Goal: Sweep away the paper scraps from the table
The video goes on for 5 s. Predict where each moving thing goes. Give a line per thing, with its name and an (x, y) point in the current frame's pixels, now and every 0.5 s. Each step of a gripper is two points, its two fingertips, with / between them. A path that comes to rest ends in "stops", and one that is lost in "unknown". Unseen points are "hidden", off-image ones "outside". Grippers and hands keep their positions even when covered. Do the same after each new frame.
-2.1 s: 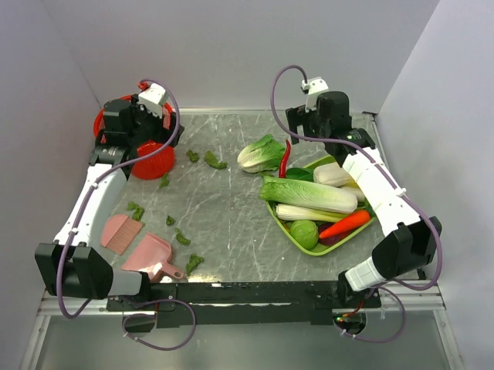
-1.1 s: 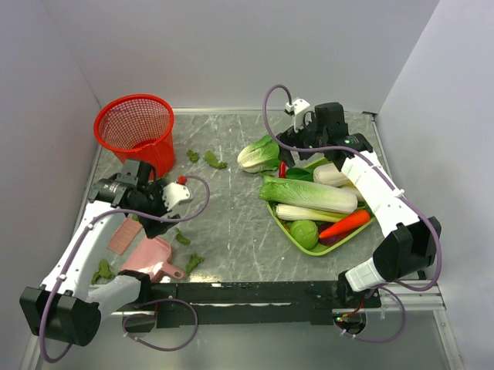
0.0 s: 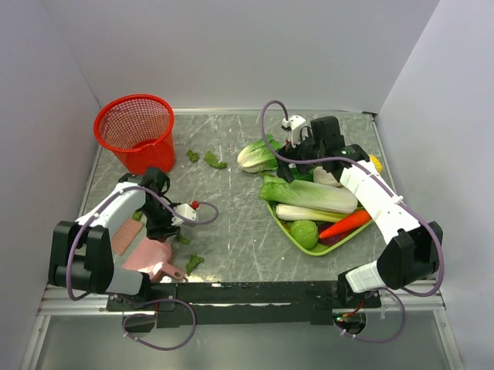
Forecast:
pink dustpan: (152, 257) (152, 257) (156, 259) (162, 263) (175, 237) (200, 216) (223, 214) stops
robot's left gripper: (166, 228)/(165, 241) (168, 239)/(166, 249) (168, 241)/(167, 246) (167, 244)/(167, 244) (174, 211)/(174, 211) (214, 193)/(214, 193) (235, 195)/(233, 198) (202, 176)/(201, 193) (111, 213)/(114, 225) (90, 220)/(91, 226) (107, 235)/(106, 244)
robot's right gripper: (277, 174)/(295, 159) (278, 173)/(297, 159) (278, 174)/(296, 159) (278, 174)/(296, 159) (277, 174)/(296, 160) (282, 170)/(302, 159) (297, 170)/(318, 163) (295, 170)/(315, 163) (285, 169)/(304, 163) (281, 170)/(300, 162) (283, 173)/(302, 165)

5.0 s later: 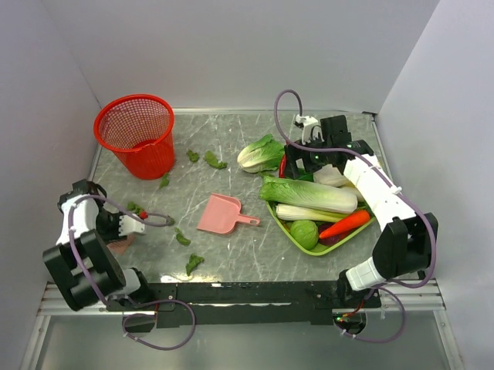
pink hand brush: (117, 232) (117, 232) (117, 232) (117, 232) (117, 232) (117, 232) (117, 232) (120, 221) (123, 219) (137, 216) (188, 191)
crumpled green paper scrap: (136, 210) (136, 210) (136, 210) (136, 210) (136, 210) (136, 210) (136, 210) (134, 200) stops
robot's left gripper: (107, 235)/(106, 244) (93, 208)/(93, 223) (98, 215)/(97, 232) (98, 217)/(97, 231) (99, 220)/(99, 227) (99, 216)/(98, 230) (101, 218)/(100, 228) (101, 221)/(100, 225) (103, 222)/(102, 226) (116, 222)/(115, 226) (169, 201)/(169, 205)
robot's right gripper: (283, 173)/(302, 165) (281, 175)/(300, 165) (284, 184)/(303, 172) (284, 183)/(303, 171) (283, 184)/(301, 172) (282, 185)/(300, 172) (280, 187)/(298, 172) (280, 187)/(297, 172) (278, 188)/(296, 173) (268, 176)/(284, 159) (256, 164)/(266, 144)

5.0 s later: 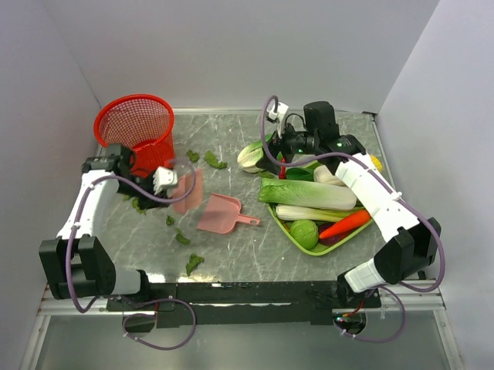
pink hand brush: (184, 193) (223, 172) (226, 173) (229, 173) (242, 159) (250, 150) (249, 147) (248, 148) (240, 148) (212, 146) (182, 141)
robot's left gripper: (169, 200)/(169, 205) (209, 183)/(209, 187) (211, 187)/(211, 191) (211, 187)/(212, 190) (206, 152)/(212, 169) (208, 143)/(213, 150) (216, 144)/(218, 147) (226, 145)/(226, 148) (226, 147)/(226, 147) (204, 140)/(204, 140) (164, 143)/(165, 143)
robot's right gripper: (256, 164)/(266, 144) (258, 172)/(254, 144) (245, 185)/(234, 163) (235, 170)/(235, 170) (256, 157)/(256, 157) (263, 148)/(263, 148) (261, 148)/(261, 148) (259, 151)/(259, 151) (257, 153)/(257, 153) (258, 154)/(266, 144) (250, 215)/(247, 190)

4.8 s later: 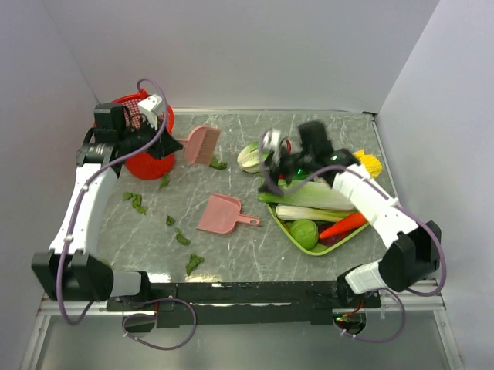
pink dustpan: (224, 214) (224, 214) (224, 214) (224, 214) (223, 217) (217, 204) (252, 160) (285, 123) (292, 110) (285, 115) (285, 120)
pink hand brush: (197, 144) (162, 136) (155, 129) (155, 125) (156, 124) (156, 115) (185, 111) (211, 124) (218, 145) (206, 177) (208, 180)
small green paper scrap: hidden (192, 156) (192, 156) (192, 156) (192, 156) (192, 156) (192, 156) (192, 156) (192, 156) hidden (194, 207)
long green paper scrap: (215, 160) (215, 160) (215, 160) (215, 160) (215, 160) (215, 160) (215, 160) (215, 160) (215, 160) (226, 169) (228, 171)
robot's left gripper: (182, 145)/(182, 145) (152, 138)/(153, 138) (145, 132)/(145, 132) (143, 128)/(144, 128) (144, 129)/(145, 129) (145, 123)/(146, 124) (181, 100)/(181, 100) (208, 122)/(209, 123) (200, 144)/(200, 144) (194, 180)/(194, 180) (199, 175)/(199, 176)
robot's right gripper: (258, 190)/(262, 166) (239, 215)/(237, 194) (241, 226)/(243, 207) (248, 229)/(251, 213) (250, 228)/(252, 218) (247, 216)/(249, 210) (271, 187)/(275, 183) (297, 155)/(303, 152) (300, 147)/(306, 144) (297, 147)/(303, 145) (299, 158)/(305, 154)

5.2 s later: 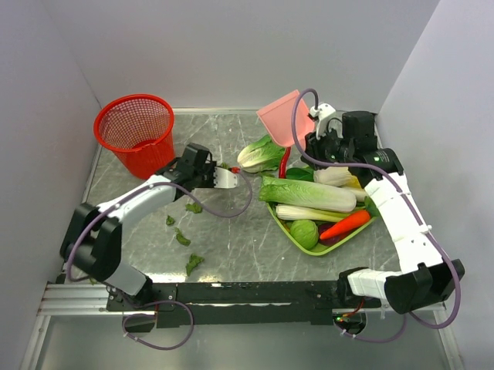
pink dustpan: (286, 122) (286, 127) (291, 126) (299, 117) (299, 118) (287, 130) (266, 150) (252, 186) (264, 173) (273, 159) (272, 160)
pink hand brush: (210, 179) (200, 192) (242, 153) (272, 151) (278, 155) (250, 158) (213, 150) (201, 147) (233, 168) (229, 180) (202, 176)
narrow green paper scrap: (266, 174) (266, 174) (266, 174) (266, 174) (266, 174) (260, 182) (247, 199) hidden (242, 204) (232, 204) (217, 204)
robot's left gripper: (205, 173)/(205, 174) (198, 187)/(198, 188) (234, 151)/(234, 152) (262, 151)/(262, 152) (271, 155)/(272, 156) (238, 182)/(238, 182) (207, 171)/(207, 172) (184, 147)/(185, 147) (224, 166)/(225, 166) (220, 191)/(221, 191) (188, 178)/(189, 178)
robot's right gripper: (302, 157)/(308, 153) (302, 161)/(308, 157) (306, 162)/(312, 158) (313, 153)/(319, 150) (312, 154)/(319, 151) (309, 156)/(315, 153) (295, 167)/(301, 162) (279, 221)/(281, 214) (291, 201)/(296, 195) (294, 187)/(300, 182) (292, 193)/(297, 187)

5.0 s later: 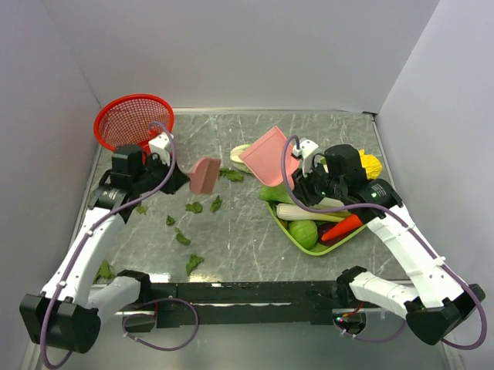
pink dustpan: (272, 160) (262, 177) (253, 193) (243, 209) (238, 217) (236, 220) (235, 220) (233, 219) (226, 214) (230, 211) (198, 165)
pink hand brush: (201, 176) (201, 174) (200, 173) (185, 174) (172, 181) (168, 186) (169, 186) (177, 190) (204, 195) (177, 176) (130, 137)
small green paper scrap: (194, 207) (194, 207) (194, 207) (194, 207) (194, 207) (194, 207) (194, 207) (197, 209) (220, 220) (225, 218) (199, 177)
long green paper scrap: (229, 174) (224, 177) (220, 181) (202, 191) (193, 198) (193, 198) (193, 198) (197, 200) (225, 213) (234, 210) (207, 168)
narrow green paper scrap: (216, 204) (216, 204) (216, 204) (216, 204) (216, 204) (216, 204) (216, 204) (216, 204) hidden (228, 201) (205, 160)
robot's left gripper: (188, 178)/(189, 178) (198, 160)/(198, 159) (199, 164)/(199, 164) (176, 181)/(177, 181) (164, 177)/(165, 177) (162, 186)/(163, 186) (161, 183)/(162, 183) (171, 186)/(172, 186) (196, 190)/(197, 190) (165, 171)/(165, 171) (123, 145)/(124, 145)
robot's right gripper: (292, 193)/(297, 187) (292, 198)/(297, 192) (283, 222)/(287, 215) (271, 232)/(274, 226) (265, 234)/(268, 227) (262, 228)/(265, 222) (265, 232)/(267, 225) (259, 228)/(262, 222) (252, 223)/(255, 217) (260, 222)/(262, 215) (234, 187)/(237, 180)

